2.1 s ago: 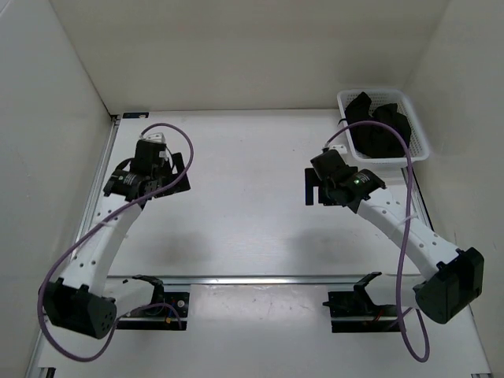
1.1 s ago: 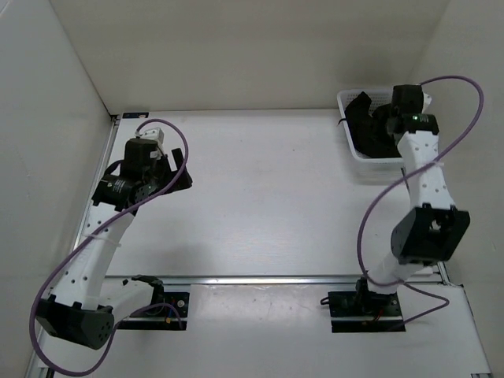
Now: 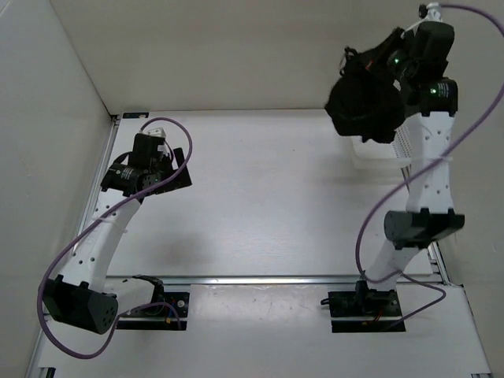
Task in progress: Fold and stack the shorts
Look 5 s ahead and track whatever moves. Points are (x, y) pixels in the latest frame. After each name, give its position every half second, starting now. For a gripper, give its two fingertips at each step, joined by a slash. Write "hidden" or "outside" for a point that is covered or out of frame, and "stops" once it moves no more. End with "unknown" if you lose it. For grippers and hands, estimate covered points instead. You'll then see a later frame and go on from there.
black shorts: (366, 98) (289, 140) (286, 208) (285, 209) (280, 205) (262, 193) (259, 191) (254, 191) (254, 190) (253, 188) (266, 194)
robot's left gripper: (161, 187)/(188, 180) (153, 188)/(180, 177) (185, 191)/(191, 188) (209, 205)/(231, 197) (214, 168)/(214, 168) (295, 145)/(299, 145) (244, 161)/(245, 160) (179, 195)/(200, 184) (180, 198)/(201, 186) (180, 199)/(200, 188) (190, 211)/(210, 201)
robot's right gripper: (362, 57)/(362, 57) (290, 102)/(308, 104) (297, 169)/(297, 169) (305, 189)/(324, 191) (321, 186)/(341, 189) (339, 186)/(359, 193) (337, 197)/(356, 204) (269, 222)/(287, 230) (248, 227)/(262, 237) (271, 220)/(271, 220) (318, 232)/(318, 232)

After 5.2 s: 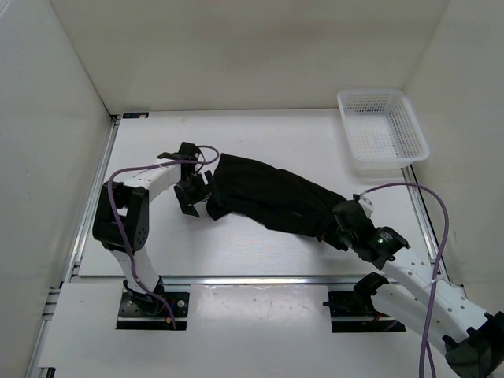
black shorts: (272, 198) (278, 188) (268, 155) (259, 161) (258, 177) (257, 180) (257, 171) (251, 163) (246, 174) (246, 196) (246, 196)
robot's left gripper: (200, 215)/(220, 205) (217, 209)/(217, 209) (186, 107)/(186, 107) (172, 169)/(180, 165) (171, 219)/(189, 207) (173, 224)/(192, 210) (185, 206)/(185, 206) (169, 120)/(169, 120) (162, 227)/(182, 211) (169, 169)/(189, 159) (185, 165)/(207, 158)
robot's right gripper: (321, 235)/(321, 235) (322, 235)/(322, 235) (326, 116)/(326, 116) (319, 166)/(324, 166) (324, 213)/(340, 225) (308, 222)/(319, 238) (304, 220)/(304, 220) (318, 121)/(318, 121) (290, 222)/(310, 226) (322, 197)/(334, 202) (310, 169)/(329, 175)

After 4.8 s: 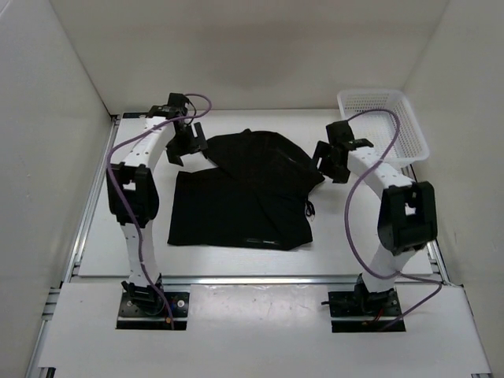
black shorts: (246, 196) (246, 196) (244, 199) (243, 202) (243, 203) (243, 203) (242, 203) (240, 194) (240, 186) stops
robot's left gripper: (183, 164)/(205, 157) (189, 165)/(210, 158) (213, 155)/(214, 155) (186, 184)/(192, 180) (187, 148)/(205, 140) (210, 156)/(226, 151) (224, 152)/(224, 152) (197, 119)/(197, 119) (197, 110)/(197, 110) (186, 113)/(186, 113) (183, 124)/(197, 110)
robot's right gripper: (312, 174)/(333, 181) (312, 175)/(322, 177) (316, 172)/(316, 172) (312, 172)/(312, 172) (297, 171)/(315, 170) (304, 165)/(320, 167) (305, 172)/(306, 172) (308, 160)/(308, 160) (309, 149)/(309, 149) (309, 141)/(309, 141) (298, 140)/(314, 142)

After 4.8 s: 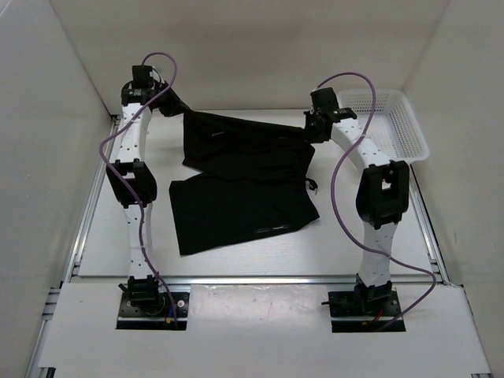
black shorts: (242, 183) (242, 187) (242, 188) (242, 188) (242, 188) (242, 186) (242, 186) (242, 186) (242, 186) (243, 186) (254, 192)
robot's left gripper: (187, 110)/(189, 108) (186, 127)/(187, 126) (205, 145)/(216, 140) (208, 149)/(208, 149) (203, 135)/(203, 135) (199, 118)/(209, 111) (174, 131)/(188, 118) (165, 215)/(183, 199) (176, 261)/(193, 243) (184, 243)/(184, 243) (178, 229)/(178, 229)
robot's right gripper: (308, 142)/(308, 142) (299, 141)/(318, 143) (302, 144)/(321, 148) (304, 148)/(323, 152) (305, 150)/(324, 154) (305, 157)/(325, 160) (312, 164)/(334, 169) (315, 211)/(333, 222) (310, 206)/(325, 218) (307, 211)/(318, 221) (317, 218)/(317, 218)

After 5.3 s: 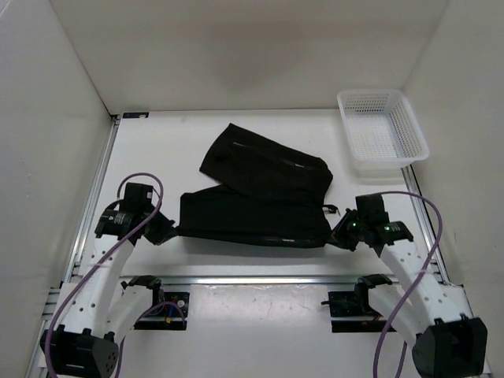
black shorts: (259, 195) (260, 179) (261, 170) (264, 167) (263, 166) (261, 171) (258, 192) (262, 203) (264, 206) (262, 205) (257, 197)
robot's left gripper: (176, 232)/(176, 232) (187, 151)/(187, 151) (203, 128)/(221, 114) (189, 162)/(209, 151) (200, 172)/(211, 168) (204, 173)/(204, 173) (187, 199)/(187, 199) (186, 196)/(200, 190) (220, 169)/(240, 167) (225, 176)/(225, 176) (221, 156)/(221, 156)
robot's right gripper: (324, 238)/(324, 238) (333, 213)/(333, 213) (331, 144)/(344, 157) (328, 176)/(346, 191) (314, 182)/(327, 194) (316, 184)/(316, 184) (324, 216)/(325, 217) (322, 224)/(344, 233) (334, 201)/(352, 210) (338, 202)/(339, 203) (344, 196)/(344, 196)

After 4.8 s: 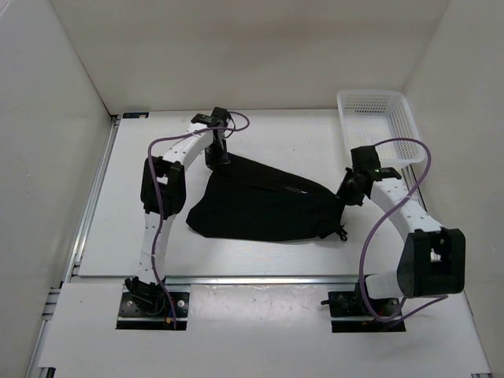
black shorts: (260, 204) (254, 188) (254, 189) (253, 192) (252, 215) (251, 220) (250, 220) (249, 220) (249, 214) stops
robot's left gripper: (221, 174)/(221, 174) (225, 139)/(225, 139) (197, 159)/(219, 154) (197, 184)/(203, 183) (186, 227)/(192, 225) (180, 211)/(202, 201) (200, 207)/(200, 207) (200, 190)/(200, 190) (204, 164)/(204, 164) (183, 167)/(206, 159) (175, 181)/(200, 172)
robot's right gripper: (339, 201)/(339, 201) (341, 194)/(344, 195) (309, 193)/(329, 203) (299, 209)/(314, 216) (309, 229)/(310, 229) (311, 213)/(333, 219) (317, 211)/(321, 212) (321, 204)/(321, 204) (330, 198)/(330, 198) (322, 198)/(343, 209) (315, 236)/(328, 243)

